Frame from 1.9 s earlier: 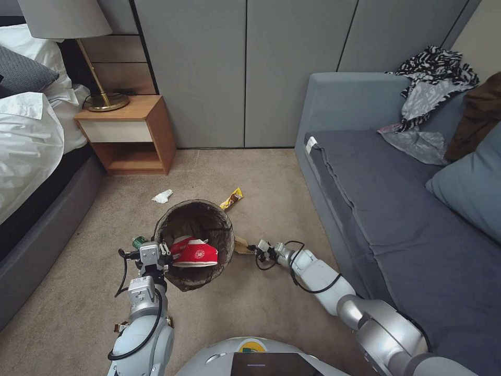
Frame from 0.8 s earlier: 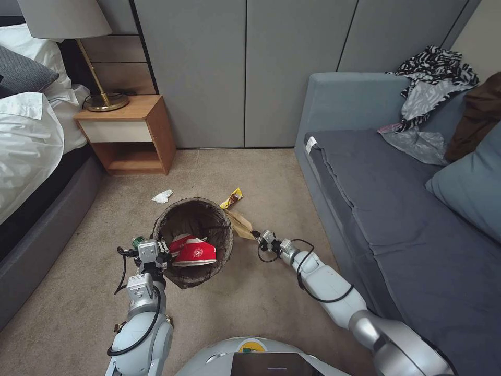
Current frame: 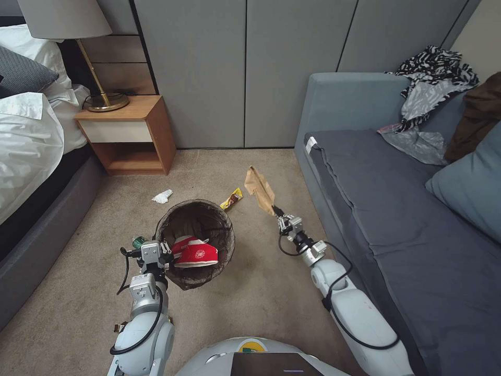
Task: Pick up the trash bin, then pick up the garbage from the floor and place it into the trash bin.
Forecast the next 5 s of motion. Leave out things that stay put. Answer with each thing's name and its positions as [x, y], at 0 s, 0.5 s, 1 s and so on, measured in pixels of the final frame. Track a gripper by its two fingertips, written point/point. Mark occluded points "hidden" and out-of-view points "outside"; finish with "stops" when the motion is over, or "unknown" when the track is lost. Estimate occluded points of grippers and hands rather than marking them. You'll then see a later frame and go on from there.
trash bin with dark liner: [195, 243] [202, 247] [203, 247] [205, 248] [206, 248] [206, 249] [208, 250] [211, 253] [212, 255] [209, 255] [199, 251]
brown paper bag: [260, 190] [233, 173] [215, 194] [201, 213] [206, 221] [207, 228] [208, 234] [210, 243] [210, 249] [206, 249] [196, 246]
red and white paper packaging: [195, 251] [201, 255] [203, 256] [205, 257] [207, 258] [207, 260] [209, 263] [213, 266] [215, 268] [212, 267] [203, 264]
robot's left gripper: [161, 230]/[162, 229] [168, 233]/[169, 233] [171, 233]/[172, 233] [171, 232]/[173, 232] [172, 233]/[173, 233] [174, 235]/[175, 235] [177, 236]/[178, 236] [177, 237]/[178, 237] [178, 240]/[179, 240] [179, 244]/[180, 244] [172, 243]/[173, 242]
robot's right gripper: [272, 205]/[272, 205] [260, 194]/[260, 194] [225, 219]/[225, 219] [218, 226]/[218, 226] [223, 233]/[223, 233] [227, 240]/[223, 244] [231, 235]/[216, 253] [235, 235]/[215, 260] [237, 235]/[216, 262] [259, 206]/[231, 228] [305, 209]/[272, 219]

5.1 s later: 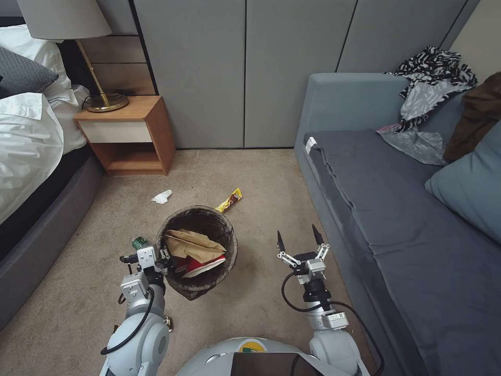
yellow snack wrapper: [229, 201] [229, 201] [229, 208] [229, 215] [229, 224] [228, 238] [227, 252] [227, 264] [226, 272] [225, 280] [225, 280]
robot's left gripper: [168, 241]/[169, 241] [157, 240]/[158, 240] [158, 241]/[159, 241] [158, 241]/[159, 241] [158, 241]/[159, 241] [158, 241]/[159, 241] [158, 240]/[159, 240] [158, 240]/[159, 240] [159, 241]/[160, 240] stops
robot's right gripper: [309, 219]/[277, 226] [305, 229]/[274, 237] [303, 228]/[272, 236] [303, 228]/[272, 236] [303, 228]/[272, 236] [301, 228]/[270, 237] [301, 228]/[270, 237] [299, 228]/[269, 238] [297, 226]/[266, 238] [294, 222]/[263, 236] [289, 217]/[265, 238]

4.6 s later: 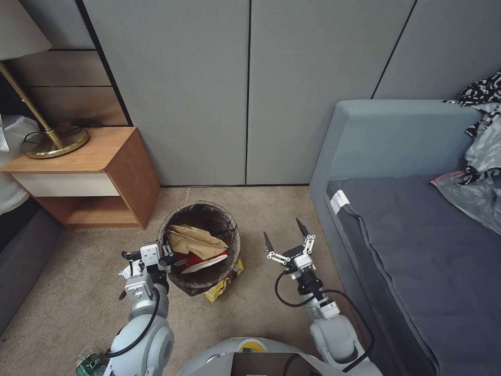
robot's right gripper: [294, 221]/[264, 234] [285, 220]/[263, 243] [253, 243]/[241, 274] [229, 263]/[225, 296] [199, 275]/[201, 308] [190, 274]/[198, 303] [202, 266]/[213, 289] [210, 261]/[224, 280] [219, 262]/[235, 280] [220, 269]/[236, 287] [217, 278]/[234, 296]

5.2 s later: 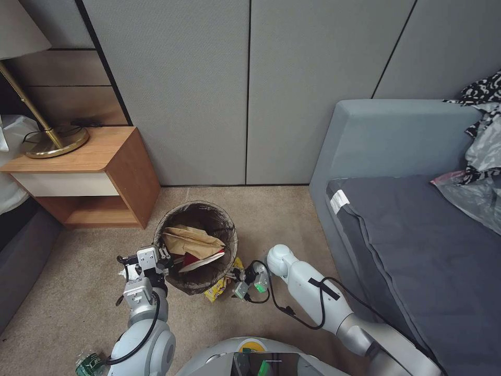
yellow snack wrapper: [225, 280] [225, 280] [225, 280] [225, 280] [225, 280] [225, 280] [225, 280] [226, 278] [228, 275] [231, 271] [238, 266]
robot's right gripper: [214, 280]/[231, 299] [214, 277]/[229, 297] [217, 273]/[231, 293] [217, 270]/[230, 291] [213, 270]/[226, 291] [211, 271]/[222, 293] [210, 271]/[219, 294] [214, 275]/[219, 288] [218, 280]/[218, 281] [218, 280]/[218, 280] [224, 271]/[225, 271]

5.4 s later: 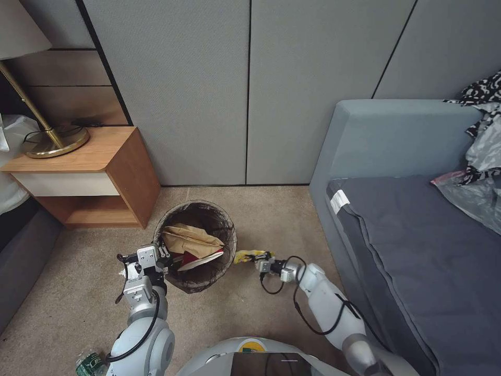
trash bin with dark liner: [195, 245] [196, 245] [200, 247] [204, 249] [207, 249] [209, 248] [207, 248] stops
brown paper bag: [192, 240] [194, 240] [197, 242] [201, 243] stops
yellow snack wrapper: [252, 256] [274, 236] [277, 208] [248, 200] [198, 220] [186, 229] [194, 233] [200, 247] [200, 250] [201, 255] [201, 257]
red and white paper packaging: [197, 256] [200, 256] [203, 259] [205, 260] stops
robot's left gripper: [160, 235]/[160, 235] [162, 234]/[162, 234] [163, 235]/[163, 235] [169, 237]/[169, 237] [174, 237]/[174, 237] [176, 237]/[176, 237] [173, 236]/[174, 236] stops
robot's right gripper: [243, 257]/[243, 257] [270, 237]/[270, 237] [276, 224]/[276, 224] [267, 198]/[267, 198] [191, 226]/[191, 227] [184, 235]/[184, 235] [192, 239]/[191, 239] [202, 233]/[186, 250] [209, 227]/[183, 254] [216, 211]/[187, 237] [262, 189]/[229, 205]

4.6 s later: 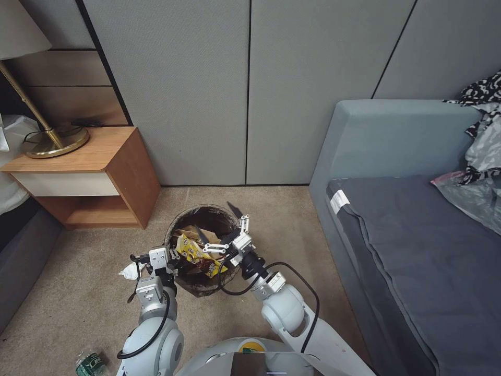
robot's right gripper: [222, 207]/[192, 231] [276, 188]/[242, 201] [308, 209]/[274, 210] [307, 207]/[275, 207] [303, 206]/[272, 206] stops

